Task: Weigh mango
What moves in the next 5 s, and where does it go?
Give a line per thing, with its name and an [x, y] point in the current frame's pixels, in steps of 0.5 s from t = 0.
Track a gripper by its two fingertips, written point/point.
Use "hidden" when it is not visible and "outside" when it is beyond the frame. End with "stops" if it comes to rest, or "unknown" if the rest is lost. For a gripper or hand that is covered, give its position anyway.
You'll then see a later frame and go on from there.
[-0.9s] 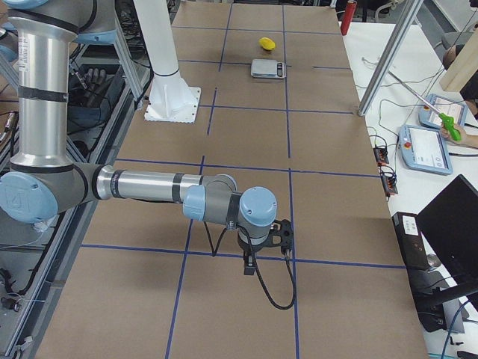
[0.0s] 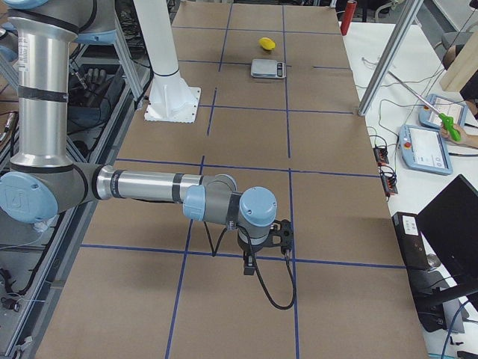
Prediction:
yellow mango: [267, 43] [267, 43] [267, 43] [267, 43] [267, 42] [267, 42] [267, 41] [266, 39] [265, 38] [266, 49] [267, 56]
right gripper: outside [273, 31]/[270, 27] [271, 39]/[268, 35] [269, 43]/[267, 39] [266, 45]/[266, 40] [266, 45]/[266, 40] [265, 45]/[265, 40] [264, 43]/[264, 38] [263, 42]/[263, 38] [266, 53]/[266, 49] [268, 59]/[268, 54]

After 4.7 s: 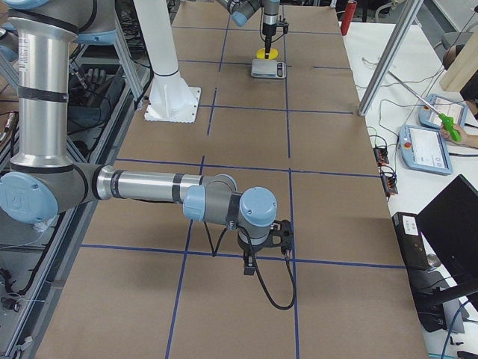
yellow mango: [267, 54] [268, 58] [268, 61] stops

